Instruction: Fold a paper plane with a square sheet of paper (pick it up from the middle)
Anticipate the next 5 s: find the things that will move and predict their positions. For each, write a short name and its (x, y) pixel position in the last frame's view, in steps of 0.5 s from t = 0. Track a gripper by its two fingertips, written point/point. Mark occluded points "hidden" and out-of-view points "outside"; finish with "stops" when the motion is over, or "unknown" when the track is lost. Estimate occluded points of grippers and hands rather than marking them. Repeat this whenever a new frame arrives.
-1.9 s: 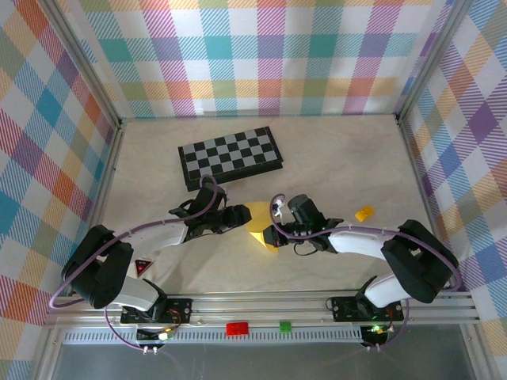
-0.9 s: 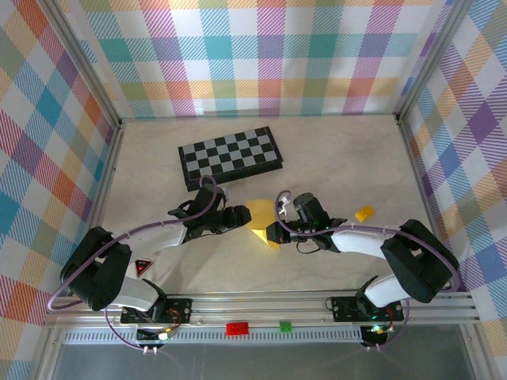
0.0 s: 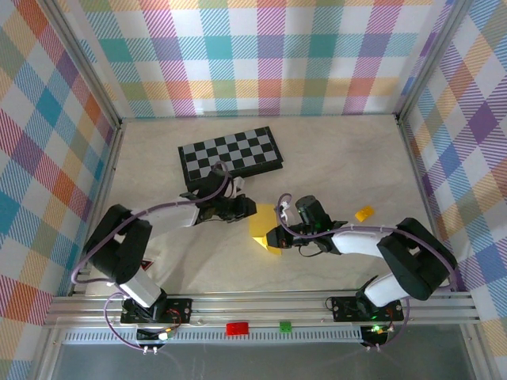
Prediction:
robot's right gripper: (264, 241)/(264, 241) (263, 241)/(263, 241) (263, 237)/(264, 237) (266, 239)/(266, 239) (267, 238)/(267, 238) (269, 235)/(270, 235) (272, 236)/(272, 236) stops

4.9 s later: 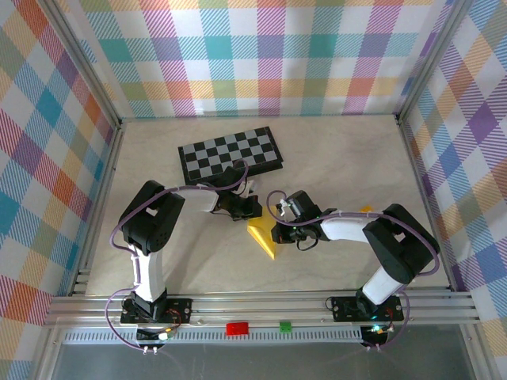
robot's left gripper: (261, 216)/(261, 216) (261, 216)/(261, 216) (261, 216)/(261, 216) (261, 216)/(261, 216) (261, 216)/(261, 216) (261, 216)/(261, 216) (261, 216)/(261, 216) (261, 215)/(261, 215) (259, 215)/(259, 215) (256, 211)/(259, 211) (255, 207)/(257, 206)

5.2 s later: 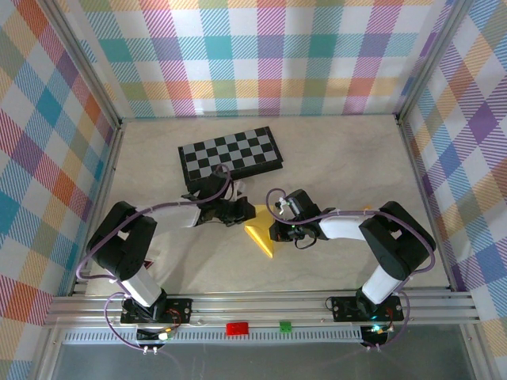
robot's left gripper: (256, 216)/(256, 216) (265, 229)/(265, 229) (259, 236)/(259, 236) (256, 238)/(256, 238) (261, 239)/(261, 239) (259, 240)/(259, 240) (258, 229)/(261, 228) (258, 220)/(260, 219) (258, 219)/(260, 219) (258, 219)/(260, 218) (258, 210)/(260, 209)

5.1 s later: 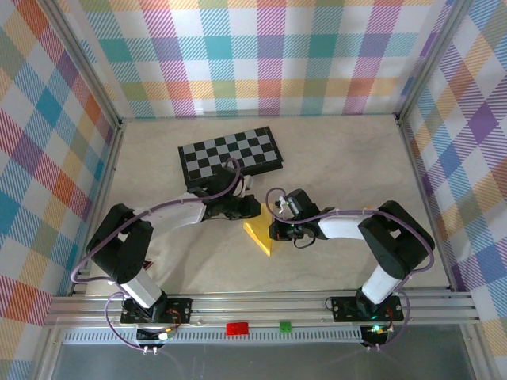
robot's left gripper: (258, 212)/(260, 212) (259, 231)/(260, 231) (254, 235)/(255, 235) (257, 236)/(257, 236) (258, 236)/(258, 236) (258, 236)/(258, 236) (258, 236)/(258, 236) (258, 236)/(258, 236) (258, 236)/(258, 236) (258, 236)/(258, 236) (257, 231)/(257, 231)
robot's right gripper: (270, 234)/(271, 234) (270, 234)/(271, 234) (270, 234)/(271, 234) (270, 234)/(271, 234) (266, 225)/(273, 224) (261, 241)/(262, 241) (269, 254)/(270, 254) (260, 245)/(261, 245) (270, 259)/(271, 259) (261, 242)/(262, 242) (262, 246)/(263, 246)

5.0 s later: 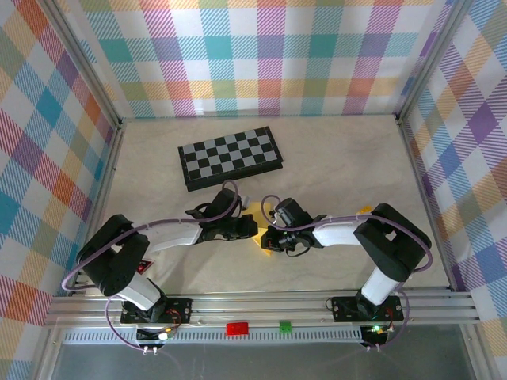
yellow paper sheet: (257, 224) (257, 224) (255, 222) (255, 222) (255, 221) (255, 221) (255, 221) (254, 221) (251, 222) (246, 225) (245, 226)
robot's left gripper: (257, 231)/(257, 231) (253, 235)/(253, 235) (240, 221)/(240, 221) (245, 213)/(245, 213) (252, 225)/(252, 225) (252, 225)/(252, 225) (251, 224)/(251, 224) (250, 225)/(250, 225) (245, 229)/(246, 229) (233, 221)/(235, 220) (227, 222)/(232, 219)
robot's right gripper: (262, 246)/(263, 246) (262, 246)/(263, 246) (262, 245)/(262, 245) (262, 245)/(263, 245) (260, 242)/(261, 242) (254, 242)/(255, 242) (266, 254)/(268, 254) (255, 245)/(258, 246) (273, 244)/(281, 244) (270, 233)/(281, 233) (271, 228)/(280, 229)

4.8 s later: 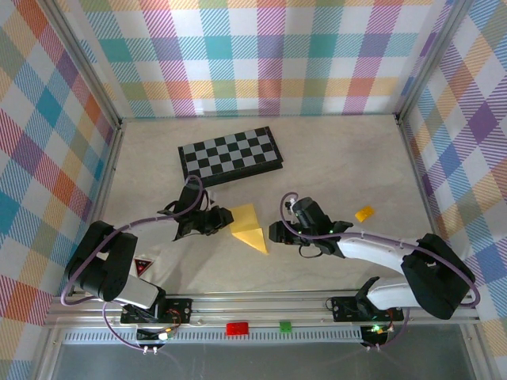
robot's left gripper: (228, 222)/(233, 220) (226, 222)/(233, 217) (229, 224)/(236, 219) (227, 224)/(237, 217) (229, 222)/(237, 216) (236, 218)/(242, 213) (242, 212)/(243, 211) stops
robot's right gripper: (271, 232)/(281, 232) (262, 229)/(269, 230) (259, 232)/(263, 233) (262, 232)/(263, 232) (265, 231)/(266, 231) (264, 230)/(265, 230) (264, 229)/(269, 230) (270, 228)/(278, 228) (260, 251)/(268, 243) (260, 246)/(267, 239) (261, 244)/(266, 239)

